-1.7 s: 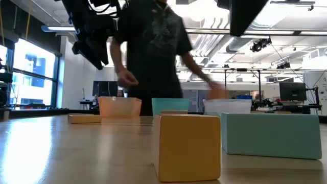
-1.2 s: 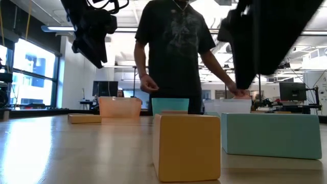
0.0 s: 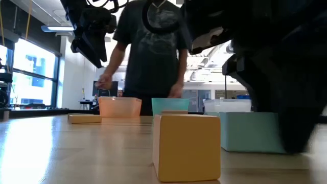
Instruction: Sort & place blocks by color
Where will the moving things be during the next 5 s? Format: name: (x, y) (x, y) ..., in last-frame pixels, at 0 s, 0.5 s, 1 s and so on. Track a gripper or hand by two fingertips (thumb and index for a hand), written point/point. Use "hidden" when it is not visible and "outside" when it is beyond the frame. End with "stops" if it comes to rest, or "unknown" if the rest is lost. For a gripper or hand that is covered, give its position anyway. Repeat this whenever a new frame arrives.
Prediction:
green rectangular block: (262, 132) (224, 97) (185, 61) (172, 41) (172, 26) (173, 12) (169, 8) (164, 5) (159, 3) (153, 5) (152, 5)
orange plastic container: hidden hidden (177, 104) (205, 107) (234, 97) (217, 107) (248, 102) (266, 98) hidden (198, 113) (192, 113)
hand on the left: (108, 87)/(103, 89) (104, 89)/(99, 91) (100, 92)/(96, 94) (113, 90)/(109, 93) (133, 88)/(129, 90) (141, 91)/(137, 94) (139, 89)/(136, 91) (138, 89)/(134, 90) (138, 90)/(134, 92) (127, 90)/(124, 93) (116, 93)/(112, 95)
hand on the right: (171, 99)/(176, 101) (174, 98)/(180, 100) (178, 97)/(184, 99) (204, 98)/(212, 98) (228, 90)/(239, 90) (214, 99)/(220, 101) (240, 93)/(249, 92) (245, 93)/(255, 91) (219, 99)/(225, 100) (203, 105)/(207, 107) (192, 105)/(197, 108)
robot's left gripper: (101, 68)/(106, 64) (105, 68)/(110, 64) (110, 69)/(116, 63) (112, 69)/(115, 63) (125, 61)/(128, 55) (138, 47)/(140, 39) (149, 25)/(149, 15) (152, 13)/(152, 0) (152, 11)/outside (152, 9)/outside (152, 2)/outside
robot's right gripper: (280, 142)/(268, 137) (212, 79)/(210, 82) (189, 64)/(191, 67) (176, 46)/(180, 50) (175, 31)/(178, 35) (174, 17)/(176, 21) (168, 15)/(170, 19) (164, 8)/(165, 12) (155, 3)/(156, 8) (149, 8)/(150, 13) (149, 8)/(151, 14)

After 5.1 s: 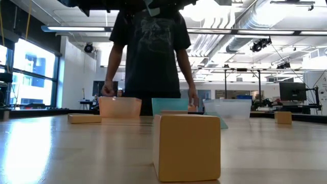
green rectangular block: (152, 5) (141, 37) (130, 70) (124, 96) (121, 106) (120, 108) stops
brown wooden block: (174, 117) (174, 117) (174, 117) (174, 117) (174, 117) (174, 117) (174, 117) (174, 117) (174, 117) (174, 108) (183, 90)
orange plastic container: (191, 112) (199, 104) (209, 99) (224, 97) hidden hidden hidden hidden hidden hidden hidden
hand on the left: (113, 94)/(109, 96) (112, 96)/(107, 98) (112, 96)/(107, 100) (147, 94)/(143, 97) (162, 95)/(157, 97) (151, 96)/(146, 98) (134, 96)/(129, 99) (118, 97)/(113, 100) (134, 97)/(130, 101) (161, 91)/(157, 96) (157, 86)/(154, 90)
hand on the right: (190, 104)/(196, 107) (198, 94)/(206, 95) (207, 88)/(218, 88) (220, 88)/(230, 88) (213, 97)/(218, 98) outside outside outside outside outside outside
robot's left gripper: (153, 2)/outside (145, 31)/(145, 28) (131, 67)/(133, 66) (126, 92)/(128, 91) (124, 101)/(127, 100) (123, 98)/(129, 96) (129, 83)/(134, 81) (125, 68)/(130, 65) (116, 56)/(120, 52) (110, 52)/(114, 47) (112, 50)/(115, 45)
robot's right gripper: (149, 9)/(152, 18) (159, 27)/(165, 37) (159, 27)/(166, 37) (158, 25)/(166, 35) (153, 39)/(162, 49) (162, 60)/(170, 67) (167, 83)/(172, 88) (170, 104)/(173, 106) (174, 119)/(176, 119) (175, 113)/(177, 113) (178, 86)/(181, 85)

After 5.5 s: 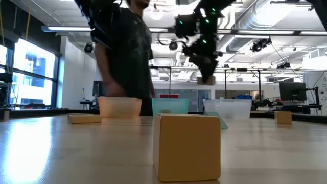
brown wooden block: (206, 81) (224, 93) (226, 106) (228, 112) stops
hand on the left: (126, 95)/(121, 99) (91, 103)/(85, 106) (117, 96)/(112, 99) (114, 81)/(110, 87) (98, 95)/(94, 100) (108, 96)/(104, 100) (119, 96)/(115, 100) (145, 96)/(140, 99) (142, 92)/(138, 95) (128, 93)/(123, 96) (118, 93)/(113, 96)
hand on the right: (152, 99)/(155, 102) (148, 107)/(151, 110) (157, 100)/(161, 102) (155, 99)/(158, 102) (146, 107)/(150, 110) (152, 103)/(156, 106) (159, 100)/(162, 102) outside outside (167, 100)/(170, 102) (164, 99)/(168, 102)
robot's left gripper: (114, 49)/(116, 42) (117, 46)/(117, 38) (117, 44)/(118, 35) (115, 34)/(112, 21) (103, 25)/(96, 6) (81, 21)/outside (46, 42)/outside outside outside outside outside
robot's right gripper: (207, 83)/(209, 82) (220, 94)/(224, 93) (223, 104)/(226, 104) (224, 108)/(229, 107) (222, 97)/(230, 96) (216, 72)/(225, 74) (214, 64)/(223, 68) (212, 61)/(223, 66) (214, 60)/(224, 65) (216, 58)/(226, 63) (218, 57)/(228, 62)

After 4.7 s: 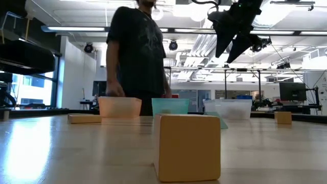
yellow rectangular block: hidden (18, 74) (96, 51) (134, 43) (146, 44) (148, 38) (146, 23) (151, 5) (152, 0) hidden (154, 9)
orange plastic container: hidden hidden (175, 99) hidden hidden hidden hidden hidden hidden hidden (187, 73)
hand on the left: (124, 95)/(119, 98) (114, 92)/(109, 95) (90, 83)/(85, 89) (95, 86)/(91, 90) (120, 85)/(114, 89) (152, 61)/(147, 68) (136, 63)/(131, 71) (141, 53)/(137, 61) (142, 47)/(138, 55) (132, 63)/(125, 67) (118, 38)/(110, 43)
hand on the right: (167, 100)/(170, 102) (161, 99)/(166, 101) (166, 94)/(173, 95) (167, 95)/(174, 96) (167, 99)/(172, 101) (170, 99)/(175, 101) (168, 99)/(175, 100) (164, 100)/(170, 102) (152, 107)/(160, 108) (156, 96)/(165, 98) (179, 71)/(187, 71)
robot's left gripper: outside (39, 91)/(18, 89) (117, 55)/(111, 50) (143, 54)/(141, 48) (146, 53)/(146, 47) (149, 45)/(149, 38) (146, 33)/(146, 24) (154, 8)/outside (156, 1)/outside (155, 0)/outside (163, 16)/outside
robot's right gripper: (218, 59)/(228, 63) (218, 55)/(227, 62) (197, 32)/(201, 45) (182, 13)/(181, 24) (177, 2)/(173, 13) outside outside outside outside outside (159, 7)/(158, 8)

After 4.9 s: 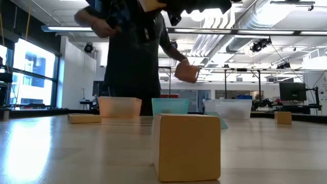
yellow rectangular block: (152, 3) (161, 32) (167, 61) (168, 87) (169, 98) (168, 105) (166, 111) stops
hand on the left: (120, 30)/(112, 35) (107, 70)/(102, 74) (104, 100)/(99, 103) (108, 96)/(104, 100) (100, 95)/(95, 98) (107, 95)/(101, 97) (134, 95)/(129, 98) (182, 95)/(178, 98) (234, 96)/(229, 99) (270, 80)/(267, 85) (277, 52)/(277, 60)
hand on the right: (181, 67)/(190, 67) (173, 85)/(179, 86) (165, 100)/(168, 102) (160, 100)/(163, 103) (158, 101)/(162, 103) outside outside outside outside outside outside
robot's left gripper: (161, 11)/outside (164, 31)/(162, 14) (163, 48)/(166, 36) (157, 58)/(162, 52) (150, 63)/(155, 58) (150, 63)/(154, 59) (144, 65)/(147, 61) (126, 64)/(129, 62) (111, 74)/(113, 71) (105, 82)/(107, 78) (104, 80)/(106, 76)
robot's right gripper: (157, 1)/(156, 3) (167, 33)/(167, 34) (169, 61)/(169, 62) (170, 87)/(171, 88) (170, 95)/(171, 96) (170, 96)/(173, 97) (168, 89)/(174, 93) (167, 70)/(172, 74) (168, 71)/(174, 76) (182, 78)/(189, 83) (197, 78)/(206, 84)

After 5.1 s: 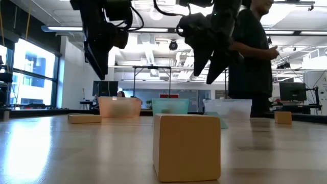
green triangular block: (213, 122) (213, 122) (213, 122) (213, 122) (212, 121) (190, 103) (164, 76) (155, 55) (153, 38) (151, 26) (150, 18)
hand on the left: (277, 47)/(278, 54) (270, 47)/(269, 54) outside outside outside (247, 80)/(245, 84) (264, 81)/(261, 85) (292, 84)/(289, 88) (313, 87)/(311, 92) outside outside
hand on the right: outside (307, 107)/(315, 108) (283, 108)/(290, 109) outside outside outside outside (258, 99)/(256, 101) outside outside outside
robot's left gripper: (103, 80)/(105, 76) (94, 75)/(96, 70) (91, 64)/(95, 58) (91, 64)/(95, 57) (92, 64)/(96, 58) (100, 67)/(103, 63) (110, 70)/(113, 67) (125, 59)/(127, 54) (135, 39)/(135, 32) (138, 26)/(138, 16) (145, 13)/outside
robot's right gripper: (198, 77)/(208, 83) (214, 93)/(226, 97) (207, 105)/(219, 110) (205, 115)/(217, 119) (212, 124)/(217, 126) (187, 104)/(192, 107) (159, 74)/(163, 78) (153, 54)/(157, 58) (151, 39)/(154, 42) (149, 20)/(151, 24) (150, 15)/(152, 19)

